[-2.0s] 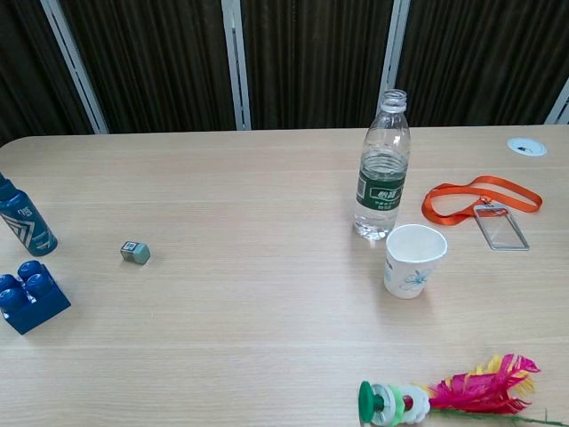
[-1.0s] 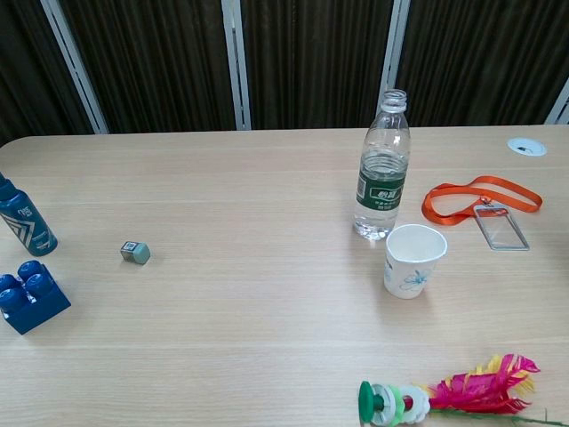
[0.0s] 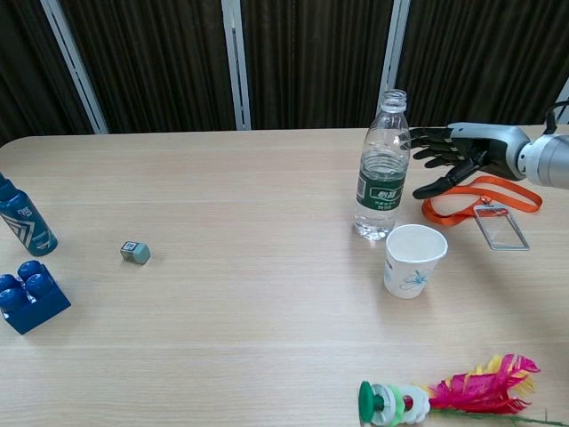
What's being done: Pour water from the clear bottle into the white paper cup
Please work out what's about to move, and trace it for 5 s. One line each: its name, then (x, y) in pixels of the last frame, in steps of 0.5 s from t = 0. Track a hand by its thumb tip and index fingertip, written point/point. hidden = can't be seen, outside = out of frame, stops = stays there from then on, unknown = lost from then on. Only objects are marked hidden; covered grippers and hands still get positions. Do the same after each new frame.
clear water bottle with green label: (382, 169) (382, 169) (379, 169) (374, 168) (379, 157) (424, 111) (503, 125) (524, 168) (510, 187) (503, 186) (500, 189)
five-fingered robot hand: (413, 195)/(397, 135) (379, 191)/(370, 136) (355, 187)/(351, 141) (346, 187)/(343, 158) (349, 170)/(352, 153) (391, 128)/(396, 111) (468, 151)/(474, 126) (496, 198)/(496, 153) (488, 217)/(477, 157) (484, 214)/(469, 159) (483, 219)/(466, 164)

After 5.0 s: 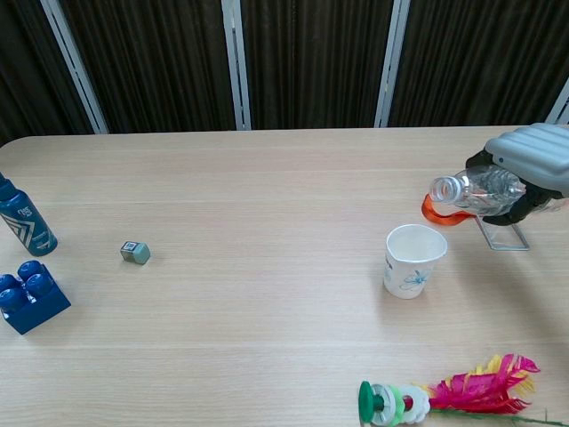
clear water bottle with green label: (500, 189) (501, 186) (501, 186) (501, 186) (501, 186) (501, 184) (502, 181) (502, 163) (486, 179) (475, 185) (475, 186)
five-fingered robot hand: (483, 219)/(466, 164) (487, 215)/(469, 161) (493, 213)/(470, 160) (493, 213)/(470, 160) (493, 213)/(470, 160) (490, 212)/(471, 158) (484, 208)/(472, 151) (464, 187)/(485, 147) (446, 195)/(452, 174) (435, 196)/(443, 178) (435, 195)/(443, 176)

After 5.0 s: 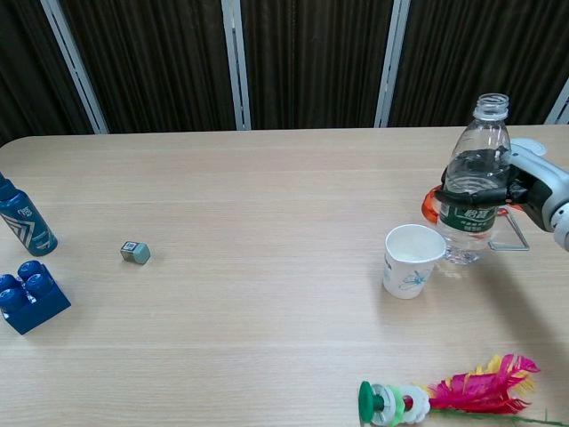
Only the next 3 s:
clear water bottle with green label: (475, 185) (476, 201) (482, 204) (494, 209) stops
five-fingered robot hand: (435, 194)/(443, 176) (437, 203)/(441, 178) (444, 206)/(447, 170) (463, 216)/(466, 154) (486, 233)/(477, 150) (564, 202)/(555, 132) outside

